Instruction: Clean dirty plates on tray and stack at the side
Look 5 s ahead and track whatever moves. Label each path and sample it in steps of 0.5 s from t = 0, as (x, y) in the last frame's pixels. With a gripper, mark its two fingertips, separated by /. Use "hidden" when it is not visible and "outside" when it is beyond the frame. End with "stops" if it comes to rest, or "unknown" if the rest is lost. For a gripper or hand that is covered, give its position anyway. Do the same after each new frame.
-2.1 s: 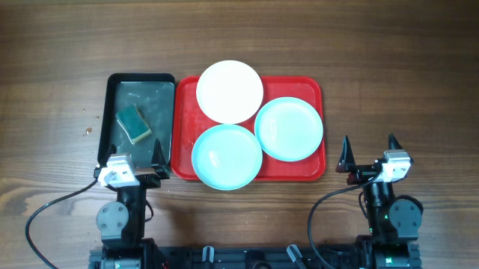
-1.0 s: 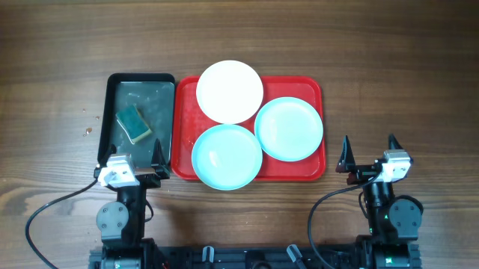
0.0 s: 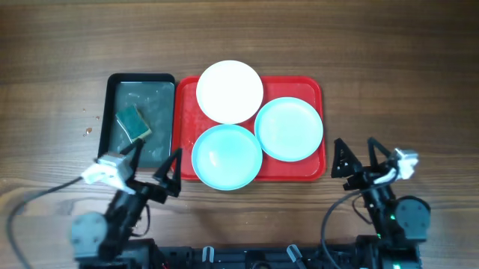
robot's left gripper: (141, 139)/(176, 147) (132, 110)/(171, 102) (150, 116)/(155, 115) (145, 117)/(155, 113) (145, 116)/(156, 113) (144, 116)/(154, 113) (118, 114)/(136, 105) (130, 116)/(146, 108) (120, 124)/(138, 113) (129, 126)/(138, 121) (128, 125)/(140, 119)
robot's right gripper: (339, 139)/(370, 138) (349, 102)/(388, 114) (267, 156)/(286, 155) (262, 162)/(271, 162) (255, 154)/(262, 154) (258, 153)/(258, 153) stops

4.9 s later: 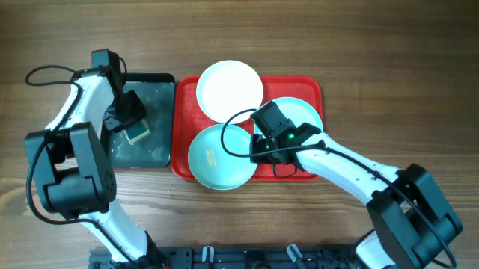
green and yellow sponge: (133, 126) (133, 127) (127, 96) (142, 91) (152, 102) (156, 107) (163, 102) (186, 115) (198, 130) (201, 133) (206, 135)
mint green plate: (222, 157) (222, 157) (222, 155) (221, 154) (220, 156) (220, 152) (220, 142) stops
white plate: (230, 92) (230, 92) (230, 92) (230, 91) (230, 91) (231, 88) (234, 79) stops
robot's left gripper: (127, 126)/(140, 119) (135, 125)/(135, 125) (117, 82)/(117, 82) (143, 90)/(143, 90) (150, 102)/(150, 102) (154, 110)/(154, 110) (159, 100)/(159, 100) (180, 114)/(180, 114) (205, 134)/(205, 134) stops
robot's right gripper: (258, 153)/(258, 153) (257, 153)/(258, 153) (258, 152)/(258, 152) (256, 143)/(256, 143) (253, 142)/(262, 143) (249, 149)/(249, 149) (252, 143)/(252, 143) stops

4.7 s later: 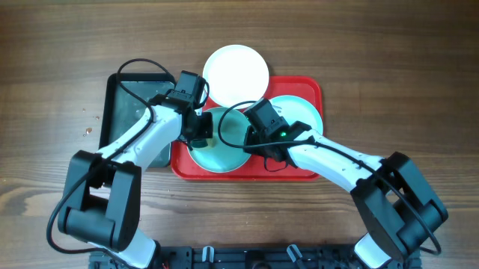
green and yellow sponge: (202, 133) (209, 136) (217, 139) (233, 138) (210, 131) (206, 133) (184, 125) (158, 116) (142, 114) (140, 122) (137, 129)
robot's left gripper: (201, 133)/(201, 133) (204, 135)/(205, 135) (219, 139)/(219, 139) (238, 145)/(238, 145) (208, 126)/(208, 126) (206, 132)/(206, 132) (227, 137)/(227, 137) (195, 119)/(195, 119) (137, 115)/(137, 115) (132, 126)/(141, 124) (96, 111)/(123, 95)

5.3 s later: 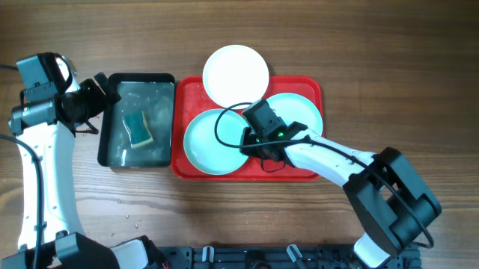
mint green plate: (217, 142) (219, 145) (213, 129) (180, 82) (154, 77) (136, 87) (124, 78) (111, 69) (105, 64) (130, 73) (155, 82)
robot's right gripper: (245, 146)/(250, 147) (251, 148)/(251, 148) (247, 131)/(248, 131) (232, 95)/(232, 95) (186, 79)/(186, 79) (175, 83)/(176, 83) (162, 60)/(163, 60) (142, 41)/(143, 41) (135, 40)/(135, 40) (150, 46)/(151, 46) (177, 73)/(178, 73)

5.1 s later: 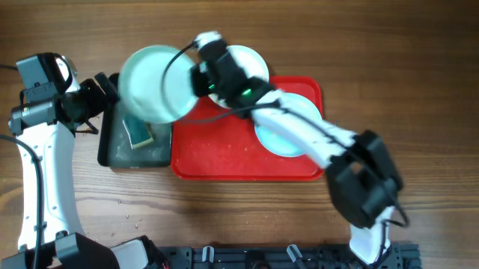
mint green plate: (159, 84) (288, 60) (352, 95) (360, 106) stops
white plate: (236, 77) (236, 77) (236, 77) (236, 77) (236, 77) (236, 77) (236, 77) (236, 77) (232, 85) (225, 100) (221, 107)
robot's right gripper: (195, 68)/(195, 68) (364, 68)/(364, 68) (399, 108)/(400, 108) (392, 118)/(394, 120) (371, 91)/(399, 111) (257, 59)/(278, 53) (265, 70)/(274, 68) (266, 73)/(272, 73) (264, 74)/(265, 74) (252, 102)/(253, 102) (251, 115)/(261, 116)

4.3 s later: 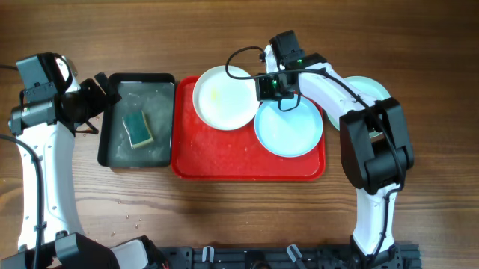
white plate: (226, 98) (222, 104) (219, 110) (216, 114) (219, 115) (223, 116) stops
light blue plate: (288, 125) (292, 128) (296, 131) (299, 133) stops
robot's left gripper: (82, 110)/(115, 89) (82, 110)/(115, 89) (82, 110)/(115, 89) (82, 110)/(115, 89) (82, 110)/(115, 89) (82, 110)/(115, 89) (98, 117)/(130, 98) (131, 125)/(152, 118) (123, 132)/(145, 124) (127, 132)/(145, 126) (129, 129)/(145, 124)
robot's right gripper: (258, 95)/(258, 95) (249, 114)/(252, 114) (247, 95)/(262, 95) (246, 106)/(252, 106) (250, 109)/(251, 109) (247, 113)/(266, 111) (243, 114)/(266, 112) stops

